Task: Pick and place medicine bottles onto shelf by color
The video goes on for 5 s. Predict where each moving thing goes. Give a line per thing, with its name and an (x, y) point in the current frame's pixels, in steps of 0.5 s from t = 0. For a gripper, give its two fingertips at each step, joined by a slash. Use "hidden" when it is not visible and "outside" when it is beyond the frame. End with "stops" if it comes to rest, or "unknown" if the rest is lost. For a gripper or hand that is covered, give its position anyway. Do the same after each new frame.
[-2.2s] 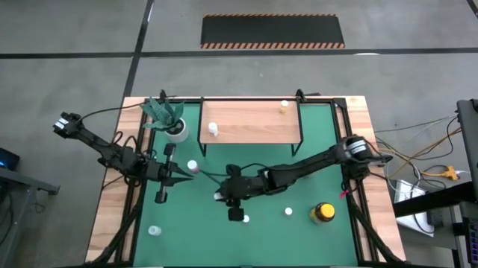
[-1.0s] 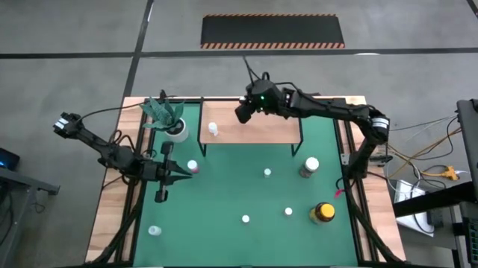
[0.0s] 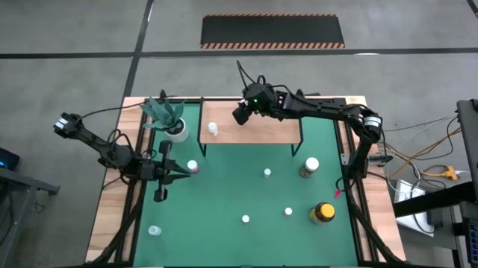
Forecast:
purple bottle with white cap: (193, 167) (193, 167) (193, 167) (193, 167) (193, 167) (193, 167) (193, 167) (193, 167) (193, 168) (195, 170) (208, 159)
robot's left gripper: (191, 175)/(191, 175) (191, 175)/(191, 175) (191, 174)/(191, 175) (190, 174)/(190, 175) (192, 176)/(192, 176) (203, 184)/(203, 184) (198, 185)/(198, 185) (193, 166)/(194, 172) (191, 159)/(196, 172) (194, 165)/(197, 174) (212, 182)/(212, 189)
robot's right gripper: (239, 102)/(245, 97) (245, 110)/(248, 107) (242, 109)/(243, 109) (243, 108)/(243, 108) (235, 157)/(235, 157) (244, 197)/(244, 197) (251, 196)/(251, 195) (254, 193)/(254, 193) (255, 193)/(255, 193) stops

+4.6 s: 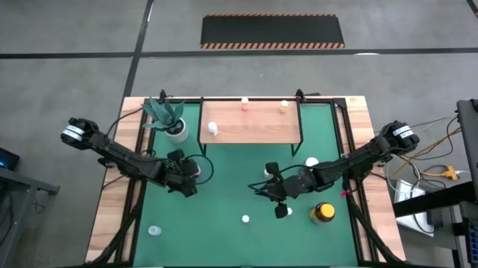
purple bottle with white cap: (195, 170) (211, 156) (227, 141) (236, 130) stops
robot's left gripper: (195, 167)/(197, 175) (218, 183)/(218, 190) (236, 141)/(236, 149) (235, 124)/(236, 133) (234, 123)/(236, 131) (232, 120)/(235, 132) (230, 129)/(232, 142) (232, 136)/(234, 143) (233, 117)/(234, 119) (236, 121)/(236, 121) (235, 124)/(235, 124)
robot's right gripper: (255, 193)/(255, 193) (259, 192)/(259, 192) (263, 192)/(263, 192) (262, 193)/(262, 192) (262, 193)/(262, 192) (262, 193)/(262, 192) (259, 179)/(259, 179) (254, 142)/(254, 142) (244, 135)/(244, 135) (238, 135)/(238, 135) (239, 131)/(239, 131)

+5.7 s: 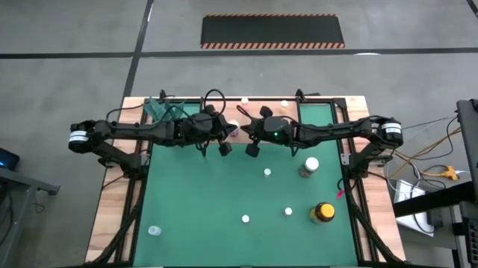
robot's left gripper: (236, 126)/(236, 126) (230, 124)/(230, 124) (232, 136)/(232, 136) stops

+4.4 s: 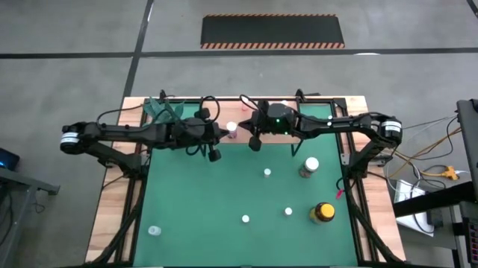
robot's left gripper: (228, 132)/(228, 132) (230, 134)/(230, 134) (228, 129)/(228, 129) (228, 130)/(228, 130) (227, 137)/(227, 137) (221, 141)/(221, 141) (220, 145)/(220, 145) (219, 160)/(219, 160) (216, 200)/(216, 200) (163, 222)/(163, 222) (149, 229)/(159, 235)
robot's right gripper: (238, 124)/(238, 124) (236, 118)/(236, 118) (238, 132)/(238, 132) (239, 135)/(239, 135) (243, 131)/(243, 131) (237, 129)/(237, 129) (237, 133)/(237, 133) (238, 172)/(238, 172) (240, 182)/(240, 182) stops

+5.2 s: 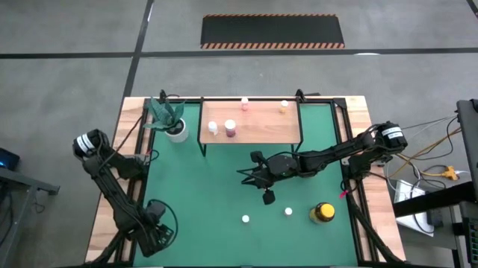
pale blue bottle with white cap: hidden (168, 223) (172, 223) hidden (190, 202) (206, 191) (214, 188) (220, 188) (221, 187) (226, 185) (233, 183)
robot's left gripper: (148, 225)/(159, 233) (156, 222)/(166, 231) (167, 210)/(172, 223) (169, 210)/(172, 216) (191, 199)/(194, 204) (208, 186)/(211, 193) (214, 186)/(217, 192) (220, 184)/(223, 190) (222, 182)/(225, 189) (220, 178)/(225, 191) (222, 174)/(227, 189)
robot's right gripper: (241, 183)/(241, 183) (241, 183)/(241, 183) (242, 183)/(241, 183) (242, 183)/(242, 183) (242, 183)/(242, 183) (240, 188)/(240, 186) (233, 192)/(230, 179) (223, 191)/(220, 177) (223, 188)/(221, 181) (224, 187)/(223, 181) (249, 182)/(247, 175)

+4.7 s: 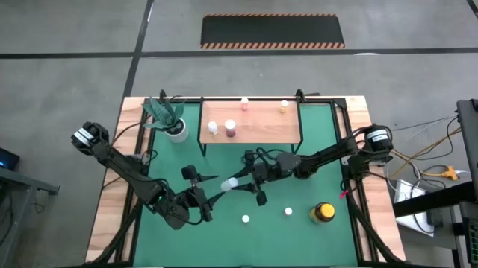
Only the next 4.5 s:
pale blue bottle with white cap: (229, 184) (236, 182) (242, 181) (246, 180) (246, 180) (234, 174) (214, 132) (206, 103) hidden hidden
robot's left gripper: (219, 176)/(224, 191) (226, 175)/(231, 190) (241, 172)/(244, 188) (241, 175)/(243, 186) (241, 177)/(242, 184) (229, 170)/(230, 178) (197, 125)/(200, 131) (204, 94)/(206, 100) (203, 99)/(206, 104) (207, 105)/(210, 110)
robot's right gripper: (232, 186)/(230, 179) (251, 182)/(249, 175) (250, 182)/(249, 174) (250, 182)/(248, 175) (250, 183)/(247, 171) (253, 181)/(250, 166) (260, 172)/(259, 159) (258, 174)/(257, 162) stops

